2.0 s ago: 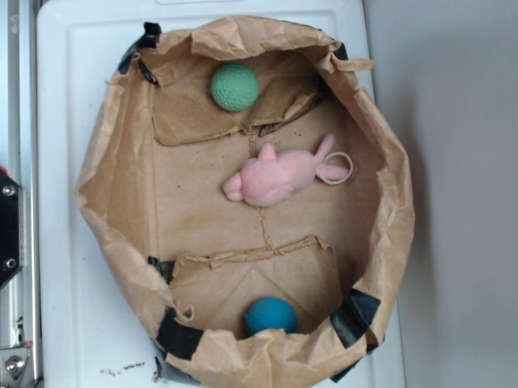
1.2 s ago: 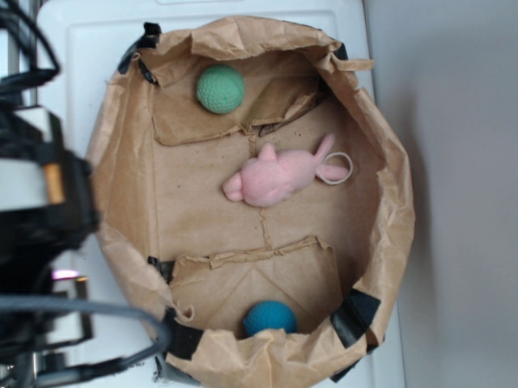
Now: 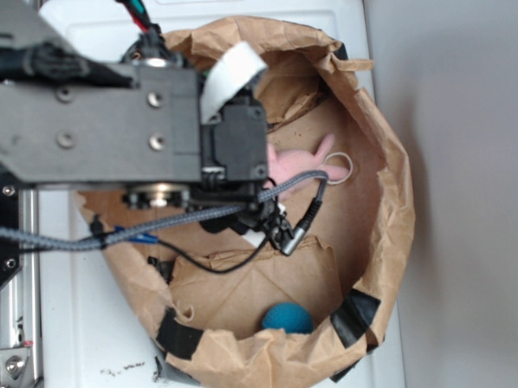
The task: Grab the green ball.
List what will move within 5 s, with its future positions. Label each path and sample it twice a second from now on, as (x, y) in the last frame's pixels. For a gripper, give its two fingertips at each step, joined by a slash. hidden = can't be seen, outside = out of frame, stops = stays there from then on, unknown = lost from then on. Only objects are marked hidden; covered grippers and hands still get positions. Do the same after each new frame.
robot's right gripper: (171, 178)/(244, 231) (172, 177)/(246, 229) (190, 162)/(265, 189) (219, 147)/(291, 159) (190, 127)/(263, 138) (176, 117)/(248, 127) (169, 115)/(230, 121) (171, 126)/(201, 129) (213, 142)/(234, 146) (218, 126)/(263, 132) (210, 110)/(278, 120)

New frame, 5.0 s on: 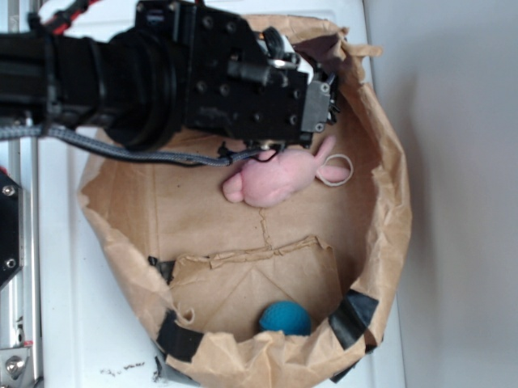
robot's right gripper: (210, 110)/(278, 120) (197, 94)/(266, 106) (196, 91)/(264, 103) (202, 99)/(253, 107) (216, 106)/(239, 109) (222, 110)/(241, 113) (225, 110)/(247, 113) (199, 84)/(249, 92) (172, 71)/(248, 82) (182, 90)/(254, 96) (199, 112)/(259, 115)

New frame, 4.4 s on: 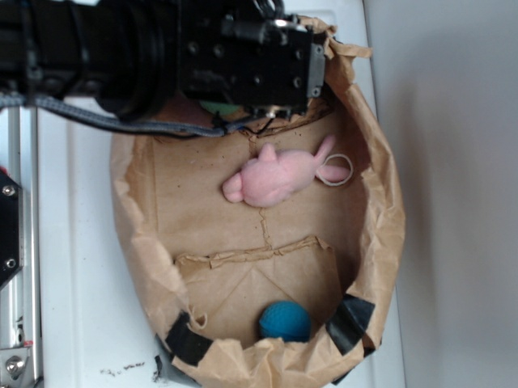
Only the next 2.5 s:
robot's right gripper: (179, 85)/(252, 92) (194, 111)/(262, 115) (215, 115)/(250, 116) (229, 114)/(251, 114) (226, 120)/(246, 121) (212, 118)/(235, 123)

